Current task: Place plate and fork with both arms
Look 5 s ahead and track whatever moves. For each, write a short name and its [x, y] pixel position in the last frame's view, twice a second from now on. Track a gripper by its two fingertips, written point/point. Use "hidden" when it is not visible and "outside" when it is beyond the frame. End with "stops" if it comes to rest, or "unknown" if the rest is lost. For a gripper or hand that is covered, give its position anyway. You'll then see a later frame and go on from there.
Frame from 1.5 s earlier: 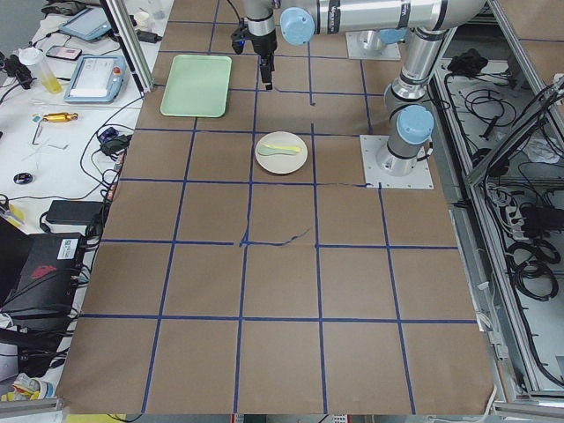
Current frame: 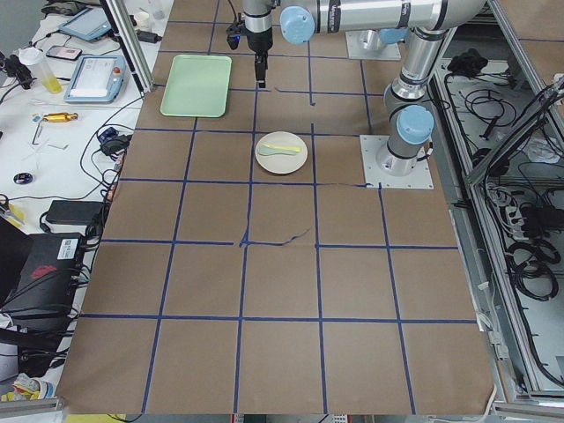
white round plate: [281, 152] [281, 152] [281, 152] [281, 152] [281, 152] [281, 152] [281, 152] [281, 152] [278, 151] [274, 149] [267, 142]
yellow fork: [282, 147] [282, 147] [282, 147] [282, 147] [282, 147] [282, 147] [282, 147] [282, 147] [279, 146] [276, 145] [269, 138]
pale green spoon: [277, 152] [277, 152] [277, 152] [277, 152] [277, 152] [277, 152] [277, 152] [277, 152] [274, 150] [271, 149] [264, 142]
robot's left gripper: [262, 88]/[264, 71] [261, 99]/[261, 81] [267, 131]/[267, 111] [278, 158]/[278, 136] [279, 174]/[280, 154] [282, 181]/[283, 161] [284, 181]/[285, 165] [286, 181]/[286, 167] [284, 175]/[285, 173] [275, 170]/[275, 169] [269, 162]/[269, 161]

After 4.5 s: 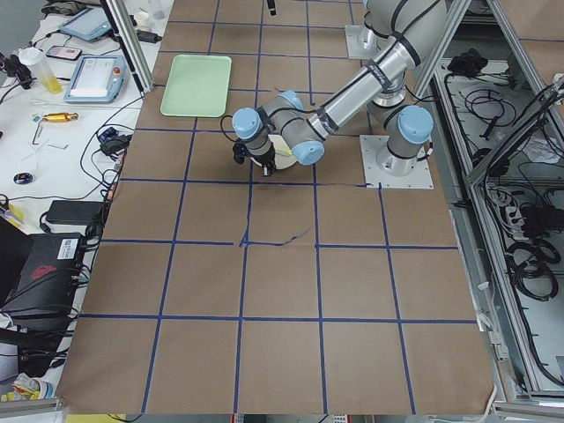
white round plate: [274, 149] [267, 142] [249, 122] [231, 100] [215, 87] [203, 84] stops
robot's left gripper: [274, 170]/[274, 169] [269, 162]/[269, 161] [254, 136]/[254, 135] [236, 111]/[236, 109] [216, 101]/[216, 100] [207, 100]/[206, 99] [203, 101]/[203, 100] [205, 98]/[204, 98] [206, 97]/[206, 96] [206, 101]/[204, 86] [214, 115]/[214, 98]
robot's right gripper: [273, 15]/[271, 1] [273, 15]/[271, 1] [273, 15]/[271, 1] [274, 15]/[272, 1] [274, 15]/[272, 2] [275, 16]/[273, 3] [275, 17]/[273, 3] [275, 17]/[273, 3] [274, 16]/[272, 3] [270, 15]/[268, 2] [256, 26]/[254, 13]

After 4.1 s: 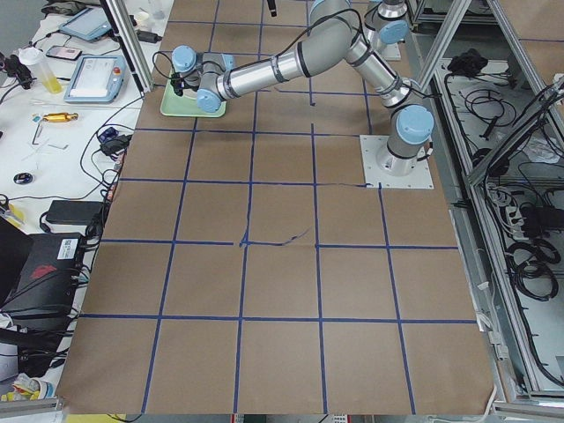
robot's left gripper: [207, 97]/[206, 95] [207, 104]/[205, 87] [216, 117]/[216, 101] [224, 126]/[227, 109] [235, 124]/[238, 108] [238, 128]/[240, 112] [239, 129]/[242, 113] [240, 129]/[242, 113] [241, 130]/[243, 114] [238, 135]/[240, 119] [237, 141]/[239, 124]
robot's right gripper: [273, 16]/[271, 2] [268, 16]/[266, 3] [252, 29]/[251, 16] [241, 41]/[239, 30] [225, 52]/[223, 41] [210, 60]/[209, 53] [202, 67]/[200, 59] [198, 68]/[197, 64] [199, 73]/[197, 68] [199, 76]/[197, 72] [200, 79]/[199, 75]

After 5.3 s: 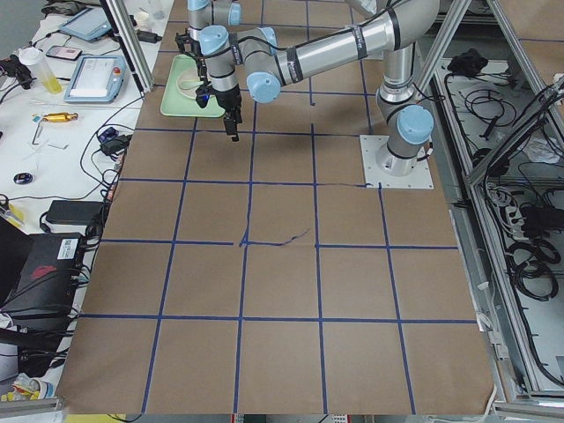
yellow fork: [200, 81] [200, 81] [200, 81] [199, 76] [197, 67] [195, 58] [199, 56] [202, 60] [205, 64] stops
robot's left gripper: [236, 141]/[239, 124] [237, 141]/[240, 125] [237, 142]/[240, 125] [237, 142]/[240, 125] [237, 141]/[240, 125] [237, 140]/[239, 124] [237, 139]/[240, 123] [238, 139]/[241, 122] [238, 139]/[241, 122] [239, 138]/[242, 122] [238, 128]/[241, 112]
robot's right gripper: [201, 80]/[200, 75] [203, 82]/[201, 77] [203, 83]/[202, 79] [202, 79]/[202, 78] [202, 69]/[201, 68] [201, 58]/[201, 56] [204, 55]/[204, 54] [205, 61]/[205, 60] [207, 62]/[208, 61] [207, 57]/[208, 52] [225, 32]/[226, 21]

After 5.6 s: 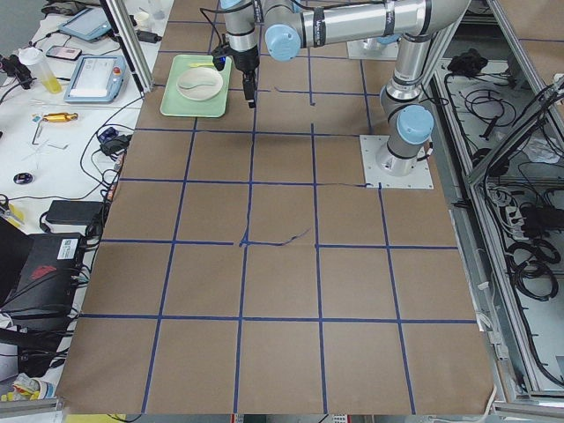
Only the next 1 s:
robot's left gripper: [252, 109]/[253, 93] [257, 100]/[255, 82] [256, 95]/[254, 78]

